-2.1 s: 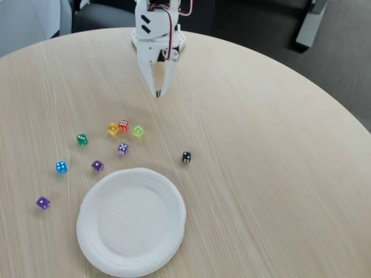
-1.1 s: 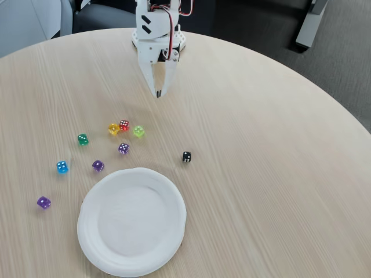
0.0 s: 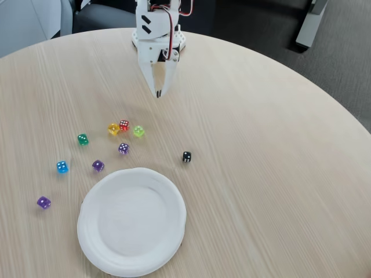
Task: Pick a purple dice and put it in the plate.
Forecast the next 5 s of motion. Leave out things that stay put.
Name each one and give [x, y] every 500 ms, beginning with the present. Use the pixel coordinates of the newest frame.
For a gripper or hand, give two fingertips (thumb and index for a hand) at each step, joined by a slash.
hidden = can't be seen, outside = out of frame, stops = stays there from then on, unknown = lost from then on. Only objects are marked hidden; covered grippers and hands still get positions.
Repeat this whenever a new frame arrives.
human hand: outside outside outside outside [356, 273]/[329, 273] [353, 261]/[325, 260] [344, 240]/[311, 242] [343, 245]/[312, 250] [345, 256]/[317, 265] [354, 261]/[325, 260] [356, 271]/[324, 260]
gripper: [160, 95]/[160, 95] [161, 95]/[161, 95] [162, 96]/[162, 96] [165, 121]/[165, 121] [160, 140]/[159, 141] [136, 133]/[126, 137] [117, 137]/[98, 143] [107, 153]/[86, 159] [117, 145]/[98, 151] [117, 145]/[98, 151] [106, 141]/[87, 146]

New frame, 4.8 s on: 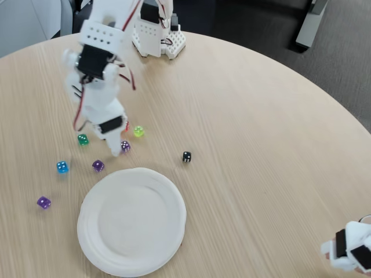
purple die: [125, 147] hidden hidden [124, 145] [117, 148] [91, 170] [90, 176] [107, 172] [127, 173] [134, 168] [165, 166]
white paper plate: [132, 222] [132, 222] [132, 222] [132, 222] [132, 222] [132, 222] [127, 221] [119, 219] [114, 231] [113, 235] [113, 235]
human hand: [359, 269]/[328, 256] [351, 273]/[319, 267] [345, 275]/[314, 276] [346, 269]/[317, 267] [343, 248]/[311, 243] [336, 214]/[300, 204] [330, 215]/[291, 209] [326, 241]/[285, 245] [329, 259]/[290, 262] [334, 268]/[295, 273] [329, 270]/[290, 276]
gripper: [110, 143]/[91, 147] [110, 143]/[90, 147] [124, 147]/[105, 152] [125, 146]/[118, 148] [124, 147]/[120, 148] [104, 168]/[99, 169] [88, 194]/[84, 195] [110, 177]/[107, 179] [128, 181]/[125, 182] [138, 174]/[134, 175] [179, 171]/[176, 173]

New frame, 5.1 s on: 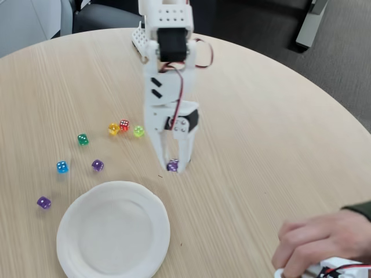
purple die: [173, 166] [169, 178] [121, 186] [112, 192] [117, 194] [111, 204] stops
human hand: [328, 270]/[288, 277] [323, 249]/[279, 258] [322, 230]/[278, 238] [316, 226]/[272, 236] [316, 228]/[264, 237] [328, 245]/[288, 250] outside outside outside outside outside
gripper: [178, 171]/[175, 173] [177, 182]/[176, 183] [121, 193]/[118, 193] [112, 196]/[109, 198] [114, 199]/[110, 201] [116, 197]/[116, 197] [168, 145]/[168, 145] [180, 120]/[180, 120] [171, 106]/[171, 106] [169, 94]/[169, 94] [170, 93]/[170, 93]

